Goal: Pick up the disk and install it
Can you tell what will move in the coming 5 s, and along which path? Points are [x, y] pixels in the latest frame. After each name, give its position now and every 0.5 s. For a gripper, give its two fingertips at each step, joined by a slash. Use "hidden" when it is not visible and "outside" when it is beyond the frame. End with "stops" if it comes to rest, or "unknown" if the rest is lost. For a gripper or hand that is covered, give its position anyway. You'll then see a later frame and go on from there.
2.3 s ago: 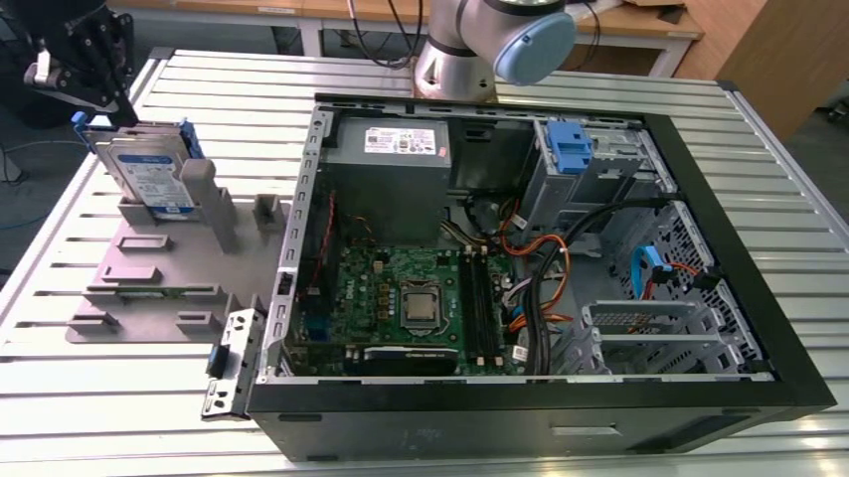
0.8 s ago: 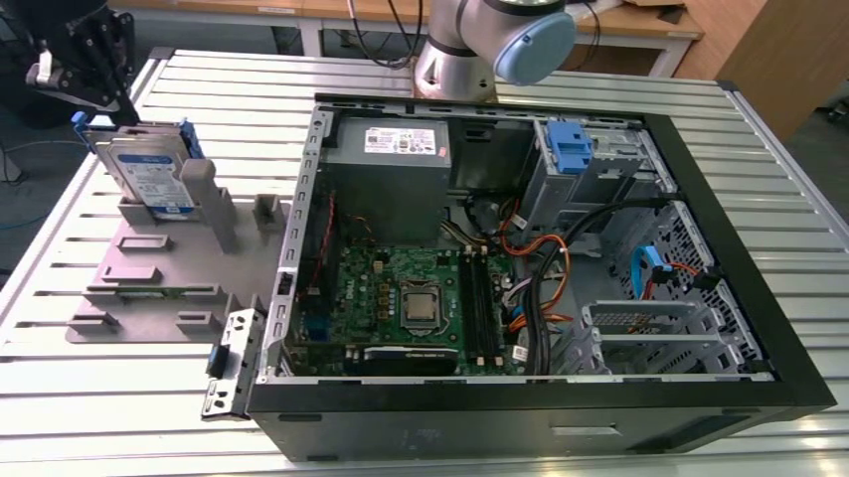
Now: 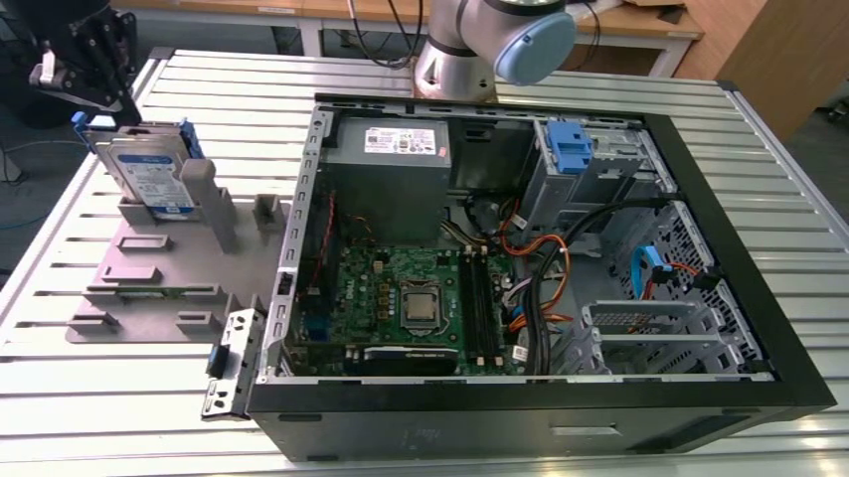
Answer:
gripper: [134, 124]/[133, 125] [135, 124]/[134, 124] [134, 124]/[134, 124] [134, 125]/[133, 126] [134, 125]/[134, 126] [134, 126]/[134, 126] [135, 125]/[133, 127] [139, 119]/[129, 133] [142, 111]/[124, 138] stops

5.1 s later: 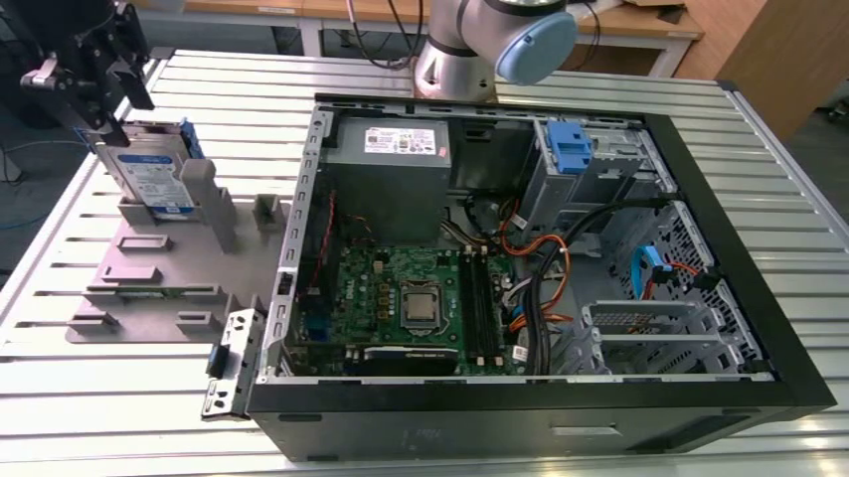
gripper: [146, 112]/[124, 146] [150, 118]/[128, 152] [154, 125]/[132, 158] [156, 130]/[135, 163] [155, 130]/[136, 164] [155, 130]/[137, 164] [154, 129]/[136, 163] [154, 129]/[136, 163] [154, 129]/[136, 162] [152, 136]/[141, 158] [152, 136]/[141, 158]

